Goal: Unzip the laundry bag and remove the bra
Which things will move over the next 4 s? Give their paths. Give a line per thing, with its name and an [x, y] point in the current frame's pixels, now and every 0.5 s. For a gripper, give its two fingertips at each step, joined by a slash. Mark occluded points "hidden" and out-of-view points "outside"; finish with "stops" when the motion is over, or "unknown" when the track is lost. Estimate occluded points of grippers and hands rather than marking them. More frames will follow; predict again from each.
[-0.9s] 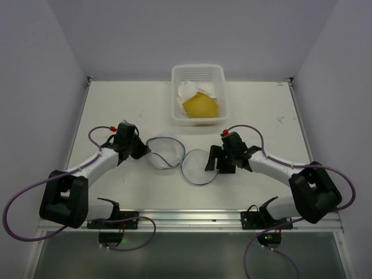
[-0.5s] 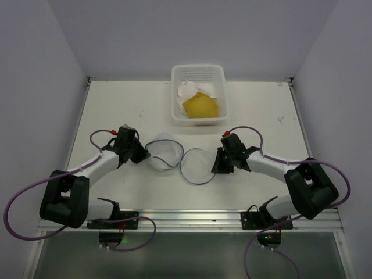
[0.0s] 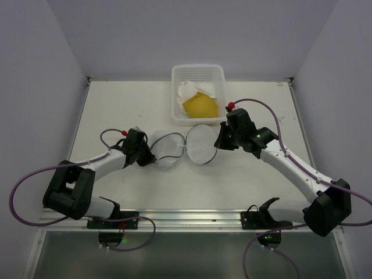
white mesh laundry bag with dark trim: [184, 148] [185, 148] [180, 152] [178, 155] [178, 156] [181, 156] [185, 150] stops
robot's left gripper: [156, 160]/[156, 160] [175, 160]/[175, 160] [175, 162]/[175, 162] [175, 165]/[175, 165] [158, 170]/[167, 166] [152, 171]/[161, 166] [145, 153]/[160, 145] [132, 137]/[151, 130] [99, 103]/[123, 96]
robot's right gripper: [216, 145]/[216, 145] [206, 141]/[206, 141] [186, 150]/[186, 150] [167, 155]/[167, 155] [163, 159]/[163, 159] [159, 162]/[165, 161] [161, 147]/[175, 141] [222, 107]/[241, 108] [285, 100]/[311, 106]

